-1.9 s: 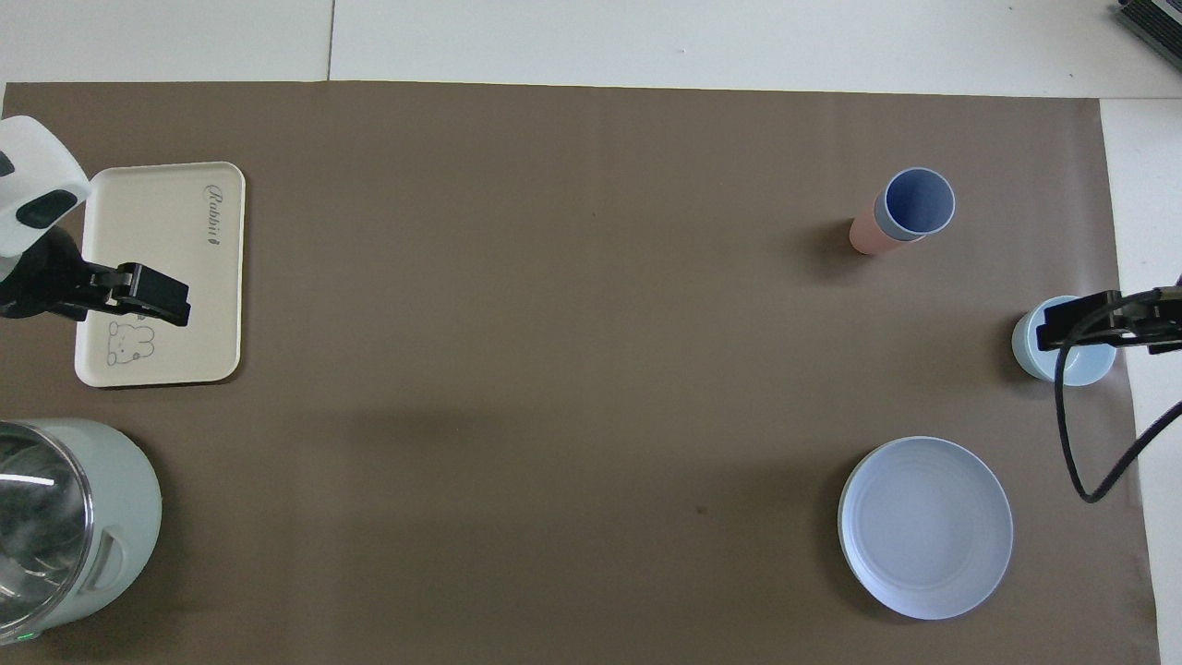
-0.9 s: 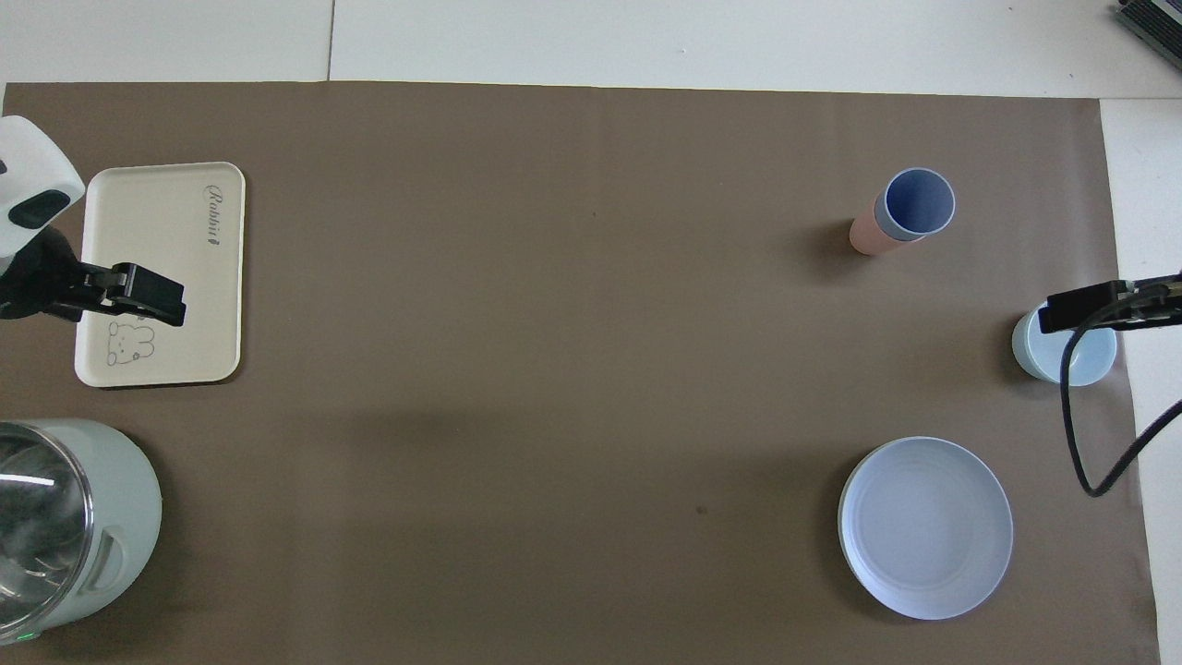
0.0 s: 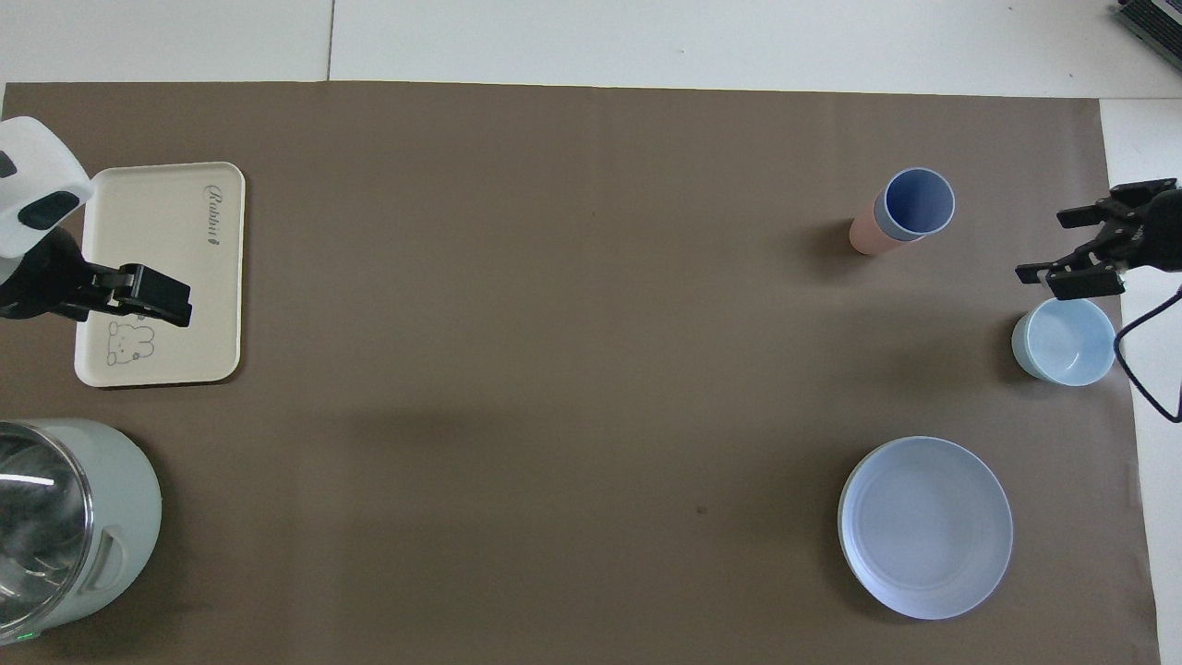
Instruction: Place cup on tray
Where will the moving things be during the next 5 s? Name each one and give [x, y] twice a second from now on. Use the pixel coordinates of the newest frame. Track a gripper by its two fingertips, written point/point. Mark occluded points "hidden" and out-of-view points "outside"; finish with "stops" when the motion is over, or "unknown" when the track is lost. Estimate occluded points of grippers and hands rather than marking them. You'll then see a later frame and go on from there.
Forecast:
blue cup: [907, 211] [907, 211] [907, 211] [907, 211] [907, 211] [907, 211] [907, 211] [907, 211] [907, 206] [904, 204] [922, 191]
robot's right gripper: [1065, 220]/[1022, 270] [1014, 210]/[987, 263] [976, 213]/[954, 265] [955, 207]/[933, 258] [943, 208]/[918, 257] [924, 203]/[897, 251] [912, 199]/[884, 248] [906, 191]/[876, 240] [898, 186]/[867, 234] [889, 188]/[862, 229] [904, 178]/[877, 221]

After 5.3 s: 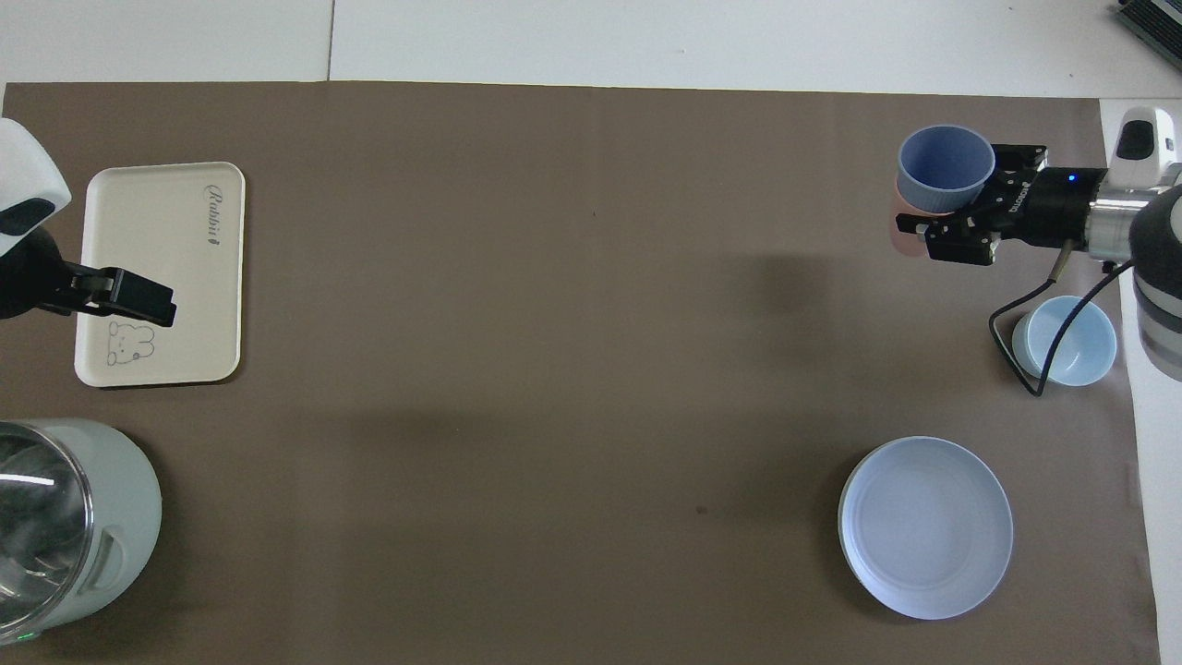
blue cup: [940, 179] [854, 213] [733, 292] [689, 311] [689, 310] [690, 309] [613, 252] [424, 207] [222, 194] [85, 238] [104, 245]
pink cup: [927, 212] [862, 245] [769, 325] [730, 341] [730, 340] [730, 339] [717, 329] [728, 303] [760, 266] [833, 202] [879, 187]
robot's left gripper: [163, 313]/[67, 304] [224, 298]/[143, 301] [430, 249]/[382, 289] [594, 292]/[546, 325] [650, 317]/[611, 342] [649, 320]/[639, 326] [588, 271]/[584, 275] [336, 182]/[332, 186] [80, 216]/[76, 219] [45, 241]/[41, 243] [55, 246]/[51, 248]
robot's right gripper: [930, 171]/[899, 217] [859, 219]/[821, 279] [762, 274]/[725, 340] [717, 293]/[683, 362] [720, 287]/[686, 356] [721, 289]/[688, 357] [718, 282]/[684, 351] [721, 277]/[687, 345] [781, 210]/[742, 274] [839, 150]/[804, 202] [875, 157]/[845, 207]

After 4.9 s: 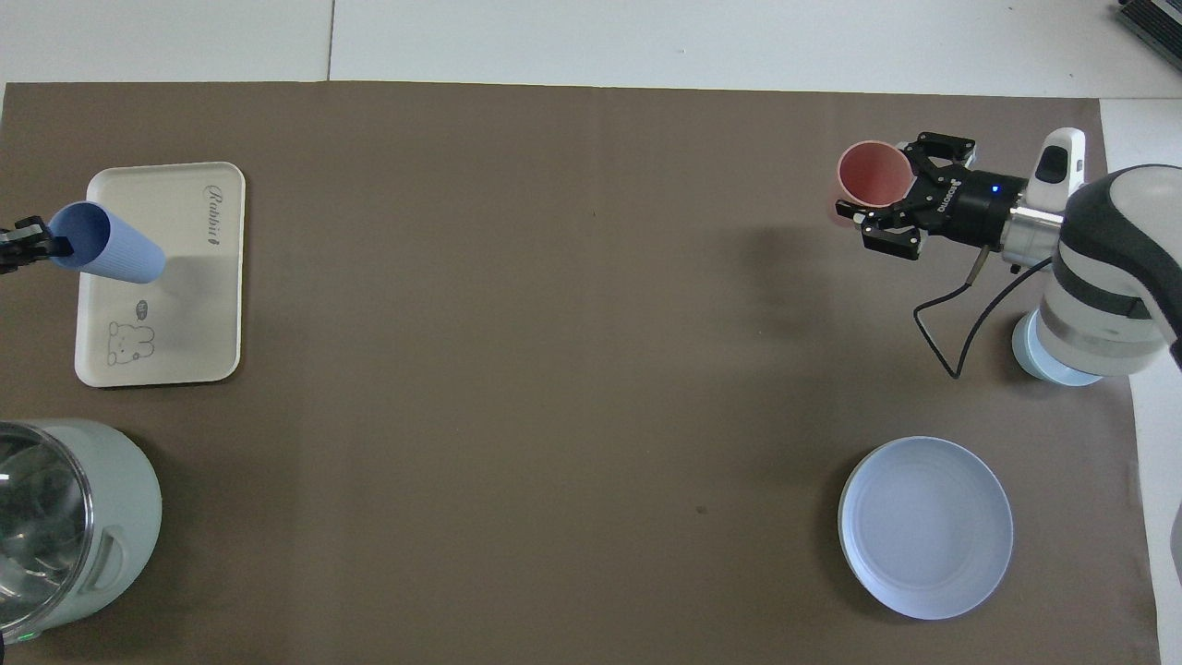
pink cup: [872, 183] [874, 201] [865, 218] stops
robot's left gripper: [58, 243]/[54, 245] [61, 241]/[55, 244] [70, 200]/[9, 222] [182, 226]/[92, 227] [98, 284]/outside [106, 288]/outside [135, 304]/[32, 306] [138, 310]/[35, 312] [133, 285]/[30, 287] [132, 285]/[29, 288] [118, 318]/[11, 321]
robot's right gripper: [863, 151]/[830, 201] [877, 177]/[850, 224] [864, 189]/[839, 237] [867, 189]/[838, 245] [886, 170]/[855, 231] [938, 156]/[906, 224] [958, 188]/[908, 250] [1044, 270]/[963, 298] [1147, 338]/[1048, 339] outside/[1080, 345] outside/[1084, 348]

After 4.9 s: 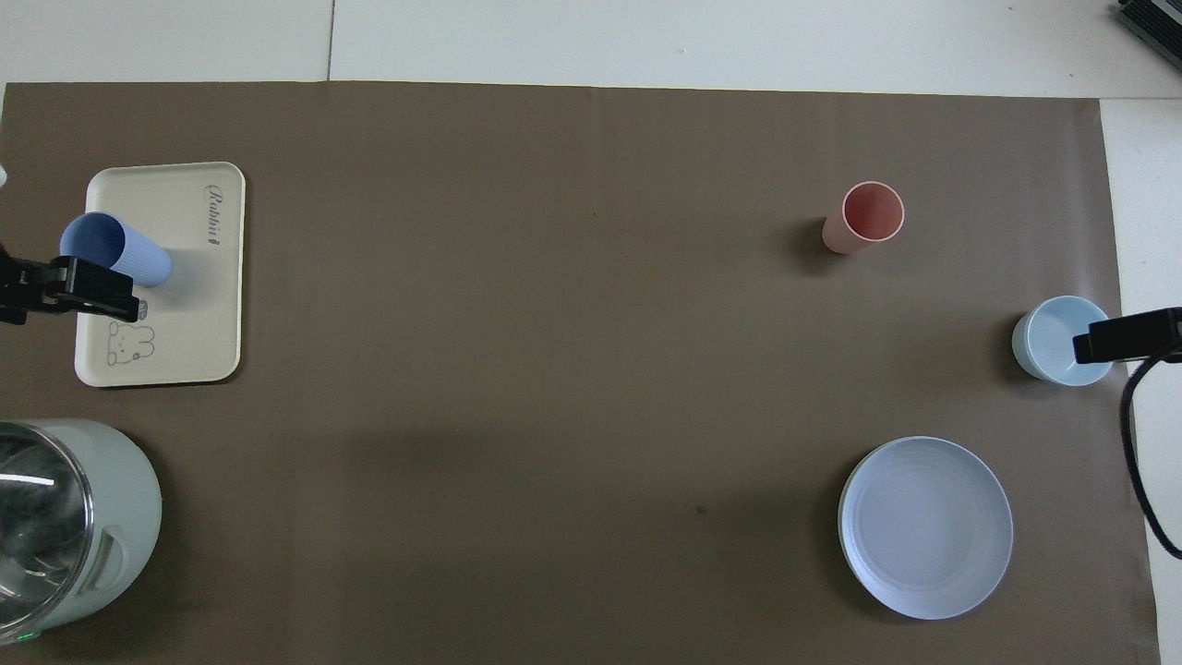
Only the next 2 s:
robot's left gripper: [126, 308]/[20, 311] [117, 319]/[8, 321] [129, 308]/[20, 308] [129, 283]/[21, 284] [126, 280]/[18, 281]
robot's right gripper: outside/[1083, 349] [1180, 325]/[1071, 331] [1156, 324]/[1052, 328] stops

